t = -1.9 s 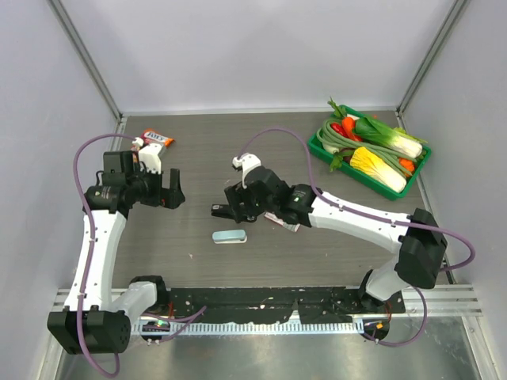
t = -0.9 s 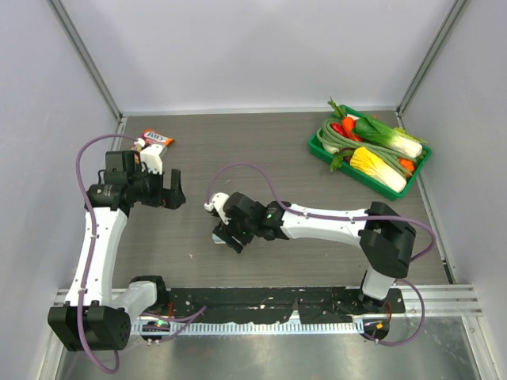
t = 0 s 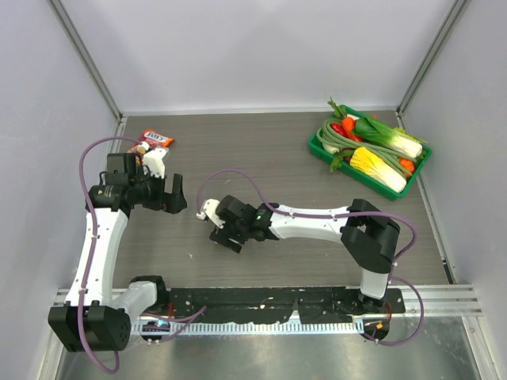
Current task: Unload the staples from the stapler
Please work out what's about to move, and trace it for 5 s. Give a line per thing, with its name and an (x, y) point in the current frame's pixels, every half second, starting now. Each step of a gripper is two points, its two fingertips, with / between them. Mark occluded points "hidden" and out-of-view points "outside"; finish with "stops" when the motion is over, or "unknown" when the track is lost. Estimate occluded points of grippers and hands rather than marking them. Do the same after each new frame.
light blue stapler: (229, 237) (227, 239) (217, 229) (213, 196) (210, 185) (206, 190) (208, 189) (211, 199) (216, 211) (218, 217) (218, 219)
robot's left gripper: (161, 197)/(186, 204) (161, 198)/(186, 205) (174, 196)/(197, 205) (196, 187)/(209, 197) (204, 193)/(212, 202) (208, 200)/(211, 209) (212, 206)/(213, 212) (212, 213)/(214, 218) (205, 226)/(207, 231) (202, 228)/(204, 233) (198, 222)/(200, 225)
robot's right gripper: (230, 244)/(239, 223) (235, 243)/(238, 236) (224, 238)/(228, 230) (220, 198)/(225, 195) (214, 196)/(218, 194) (211, 201)/(213, 200) (210, 199)/(212, 198) (213, 207)/(215, 207) (222, 224)/(225, 223) (225, 230)/(229, 229) (226, 231)/(230, 229)

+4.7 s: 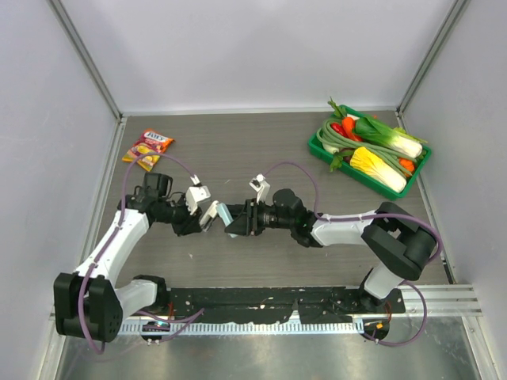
light blue stapler: (218, 218) (218, 219) (219, 221) (218, 222) (214, 216) (205, 207) (195, 197) (191, 194) stops
robot's left gripper: (200, 225)/(202, 229) (197, 220)/(199, 223) (195, 218)/(196, 221) (195, 217)/(197, 220) (198, 214)/(199, 217) (194, 210)/(200, 220) (151, 184)/(175, 193) (141, 178)/(166, 182) (146, 182)/(169, 183) (148, 182)/(170, 184) (151, 183)/(172, 185)
robot's right gripper: (226, 231)/(230, 229) (227, 232)/(231, 230) (225, 237)/(230, 234) (227, 242)/(232, 237) (227, 239)/(233, 234) (204, 217)/(211, 212) (201, 209)/(208, 204) (194, 207)/(201, 202) (192, 207)/(210, 196) (222, 211)/(240, 196) (233, 213)/(249, 195)

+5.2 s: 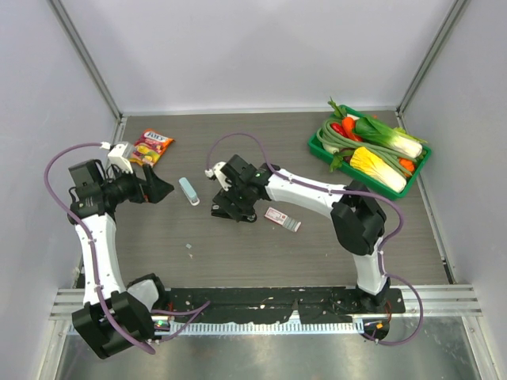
black stapler: (234, 213) (232, 213) (231, 210) (230, 187) (224, 171) (219, 172) (217, 178) (216, 185) (217, 194) (219, 199) (222, 203)
robot's left gripper: (152, 183)/(173, 186) (156, 184)/(177, 187) (169, 187)/(189, 193) (188, 190)/(204, 196) (205, 193)/(212, 199) (214, 187)/(219, 193) (217, 195)/(219, 196) (215, 200)/(218, 203) (213, 210)/(217, 215) (211, 215)/(214, 221) (208, 215)/(211, 223)
robot's right gripper: (234, 217)/(248, 199) (238, 219)/(245, 208) (237, 217)/(242, 211) (238, 194)/(243, 193) (225, 179)/(227, 180) (222, 182)/(222, 184) (219, 189)/(220, 190) (219, 195)/(221, 194) (223, 205)/(225, 203) (227, 210)/(230, 206) (233, 214)/(237, 210)

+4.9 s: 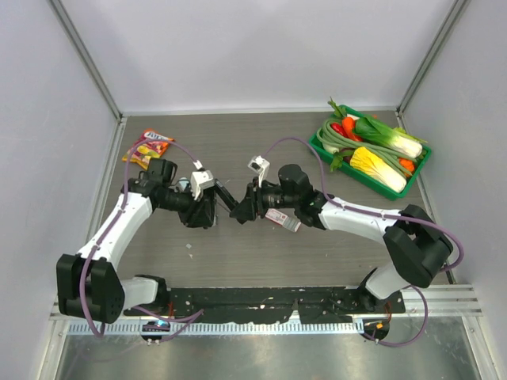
black stapler: (221, 203) (225, 205) (230, 208) (225, 191) (223, 182) (222, 182) (220, 190) (219, 197) (226, 199) (229, 204) (230, 211)
robot's left gripper: (209, 216)/(212, 224) (209, 217)/(209, 218) (209, 212)/(213, 223) (212, 202)/(218, 221) (223, 201)/(221, 216) (224, 201)/(222, 210) (218, 208)/(216, 217) (209, 216)/(210, 226) (207, 215)/(207, 215) (207, 213)/(207, 213) (204, 211)/(205, 212)
robot's right gripper: (232, 213)/(235, 209) (243, 222)/(248, 219) (239, 216)/(244, 213) (234, 203)/(238, 202) (229, 193)/(232, 192) (226, 194)/(228, 194) (224, 202)/(227, 199) (228, 210)/(232, 206) (240, 216)/(244, 213) (241, 224)/(246, 220) (241, 234)/(247, 229)

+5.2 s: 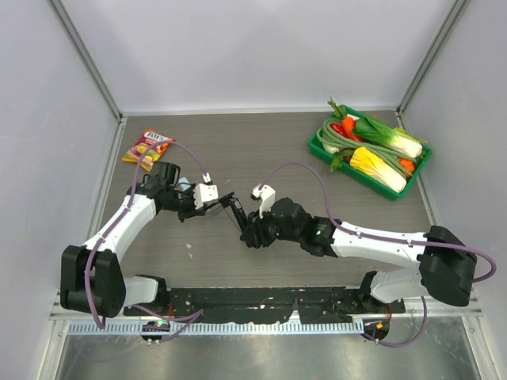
black stapler: (230, 214) (231, 217) (233, 221) (234, 223) (234, 225) (234, 226) (230, 217) (234, 202) (232, 194) (223, 183) (223, 183)
small silver staple strip: hidden hidden hidden hidden hidden (208, 229) (198, 231) stops
robot's left gripper: (204, 211)/(204, 212) (204, 209)/(204, 210) (205, 208)/(205, 208) (208, 209)/(208, 209) (207, 199)/(207, 200) (206, 200)/(206, 200) (205, 209)/(205, 209) (182, 162)/(197, 174) (170, 173)/(186, 182) (167, 185)/(184, 194) (162, 186)/(179, 195)
robot's right gripper: (242, 238)/(248, 233) (244, 245)/(250, 239) (246, 251)/(253, 245) (248, 255)/(255, 249) (246, 253)/(253, 247) (244, 260)/(251, 255) (243, 255)/(251, 248) (238, 207)/(246, 202) (226, 191)/(232, 185) (210, 180)/(217, 175) (209, 166)/(216, 161)

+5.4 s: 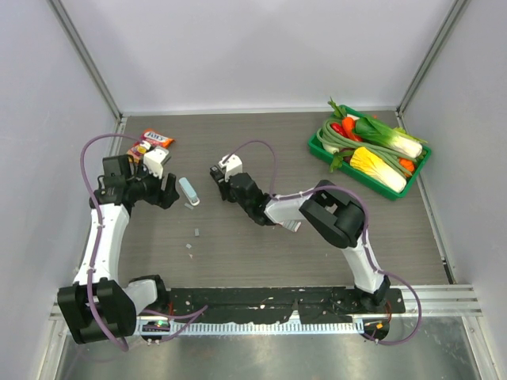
red and white staple box: (283, 219) (283, 219) (283, 219) (283, 219) (283, 222) (282, 224) (282, 227) stops
robot's left gripper: (161, 186)/(178, 195) (161, 188)/(180, 197) (162, 187)/(181, 197) (162, 187)/(181, 198) (167, 194)/(183, 205) (174, 196)/(185, 212) (180, 194)/(187, 212) (193, 191)/(197, 211) (191, 198)/(194, 220) (190, 197)/(190, 220) (189, 191)/(188, 213)
robot's right gripper: (220, 184)/(230, 178) (227, 175)/(247, 165) (268, 202)/(288, 192) (275, 212)/(294, 203) (268, 211)/(286, 204) (265, 214)/(281, 207) (256, 226)/(271, 219) (248, 236)/(262, 229) stops

